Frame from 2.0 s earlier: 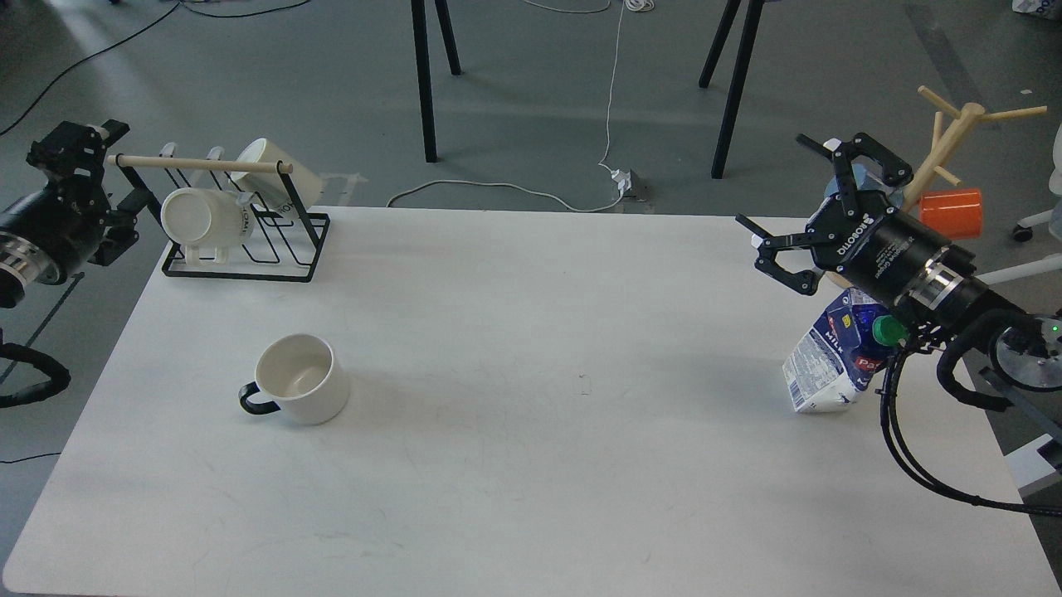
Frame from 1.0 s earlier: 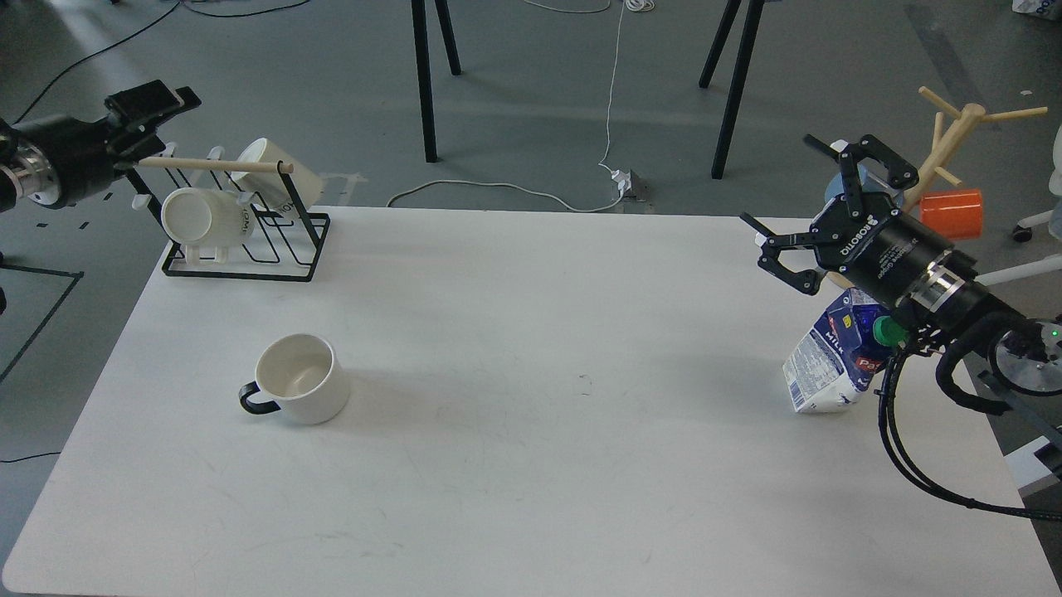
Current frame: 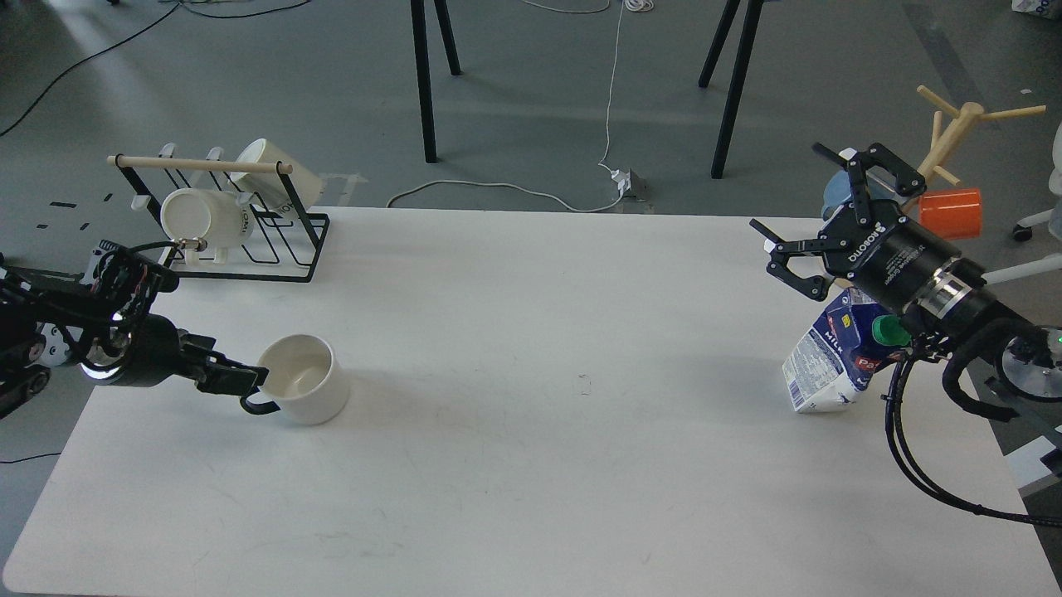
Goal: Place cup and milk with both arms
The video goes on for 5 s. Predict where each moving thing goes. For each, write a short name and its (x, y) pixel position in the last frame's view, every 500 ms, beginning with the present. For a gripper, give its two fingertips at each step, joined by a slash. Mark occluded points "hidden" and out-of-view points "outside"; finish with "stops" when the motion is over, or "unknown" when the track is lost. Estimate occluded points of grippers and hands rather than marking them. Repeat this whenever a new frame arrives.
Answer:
white mug with black handle: (299, 378) (299, 378) (299, 377) (300, 372) (361, 380) (448, 400) (535, 421) stops
robot's left gripper: (252, 381)/(201, 354) (269, 376)/(219, 350) (268, 372)/(246, 363) (275, 353)/(275, 353) (309, 305)/(308, 304) (501, 340)/(500, 339) (533, 393)/(530, 386) (527, 405)/(514, 378) (494, 295)/(456, 281) (278, 89)/(306, 154) (286, 137)/(321, 197)
robot's right gripper: (811, 157)/(754, 224) (811, 163)/(755, 229) (815, 163)/(757, 229) (816, 162)/(759, 228) (870, 144)/(799, 203) (936, 129)/(853, 177) (933, 134)/(850, 181) (930, 141)/(849, 188) (942, 114)/(857, 162) (1040, 31)/(940, 59) outside

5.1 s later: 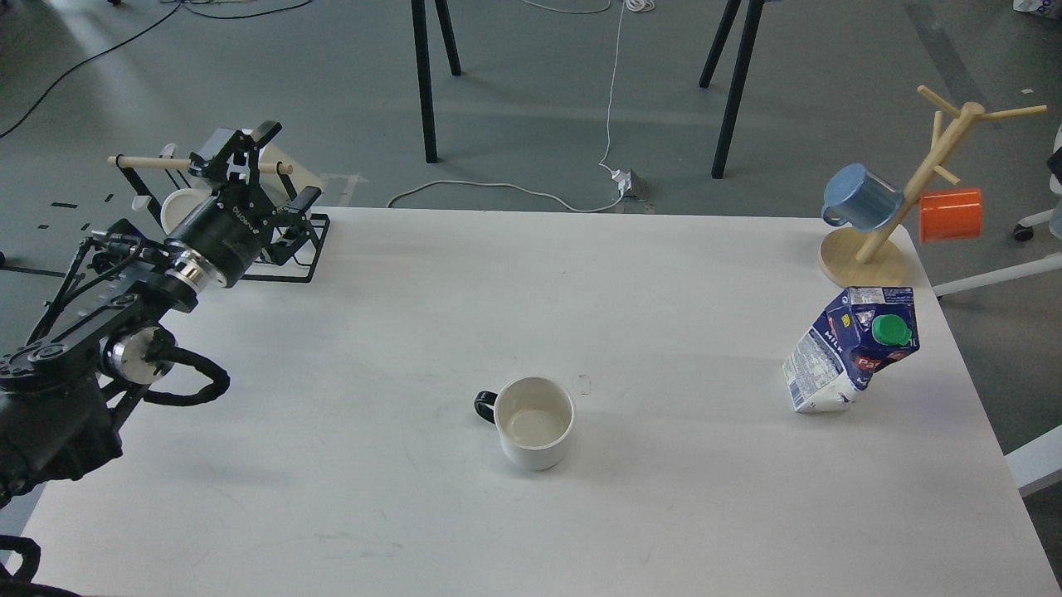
blue and white milk carton with green cap: (850, 348) (850, 348) (850, 348) (850, 348) (850, 348) (850, 346) (842, 337) (820, 322) (724, 353) (640, 382) (632, 385)
robot's left gripper: (286, 143)/(320, 202) (273, 178)/(305, 235) (269, 212)/(297, 267) (276, 227)/(300, 282) (267, 246)/(289, 300) (267, 247)/(289, 302) (261, 253)/(282, 307) (256, 256)/(277, 310) stops
robot's right gripper: outside outside outside/(1012, 438) (915, 450)/(846, 459) (892, 398)/(824, 410) (885, 369)/(817, 380) (861, 351)/(830, 354) (838, 338)/(814, 341) (747, 360)/(724, 367) (650, 393)/(628, 404) (664, 390)/(610, 418)

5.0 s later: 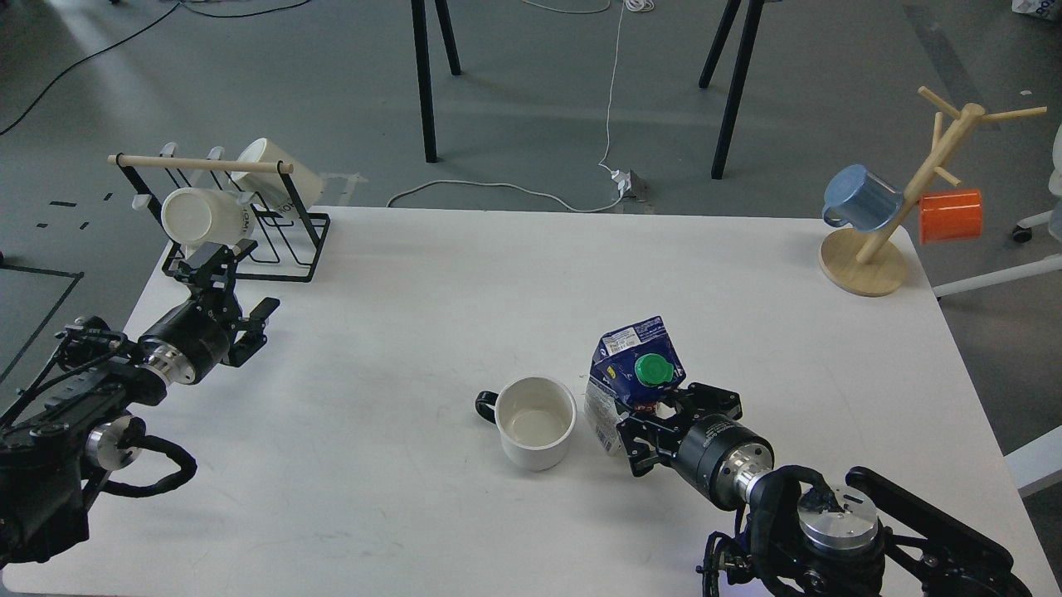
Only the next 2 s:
robot's left gripper: (257, 262)/(277, 316) (255, 266)/(274, 320) (252, 269)/(270, 323) (251, 270)/(269, 324) (243, 244)/(264, 298)
robot's right gripper: (667, 389)/(609, 420) (669, 392)/(610, 422) (697, 422)/(638, 451) (807, 404)/(742, 430) (947, 179)/(857, 219)

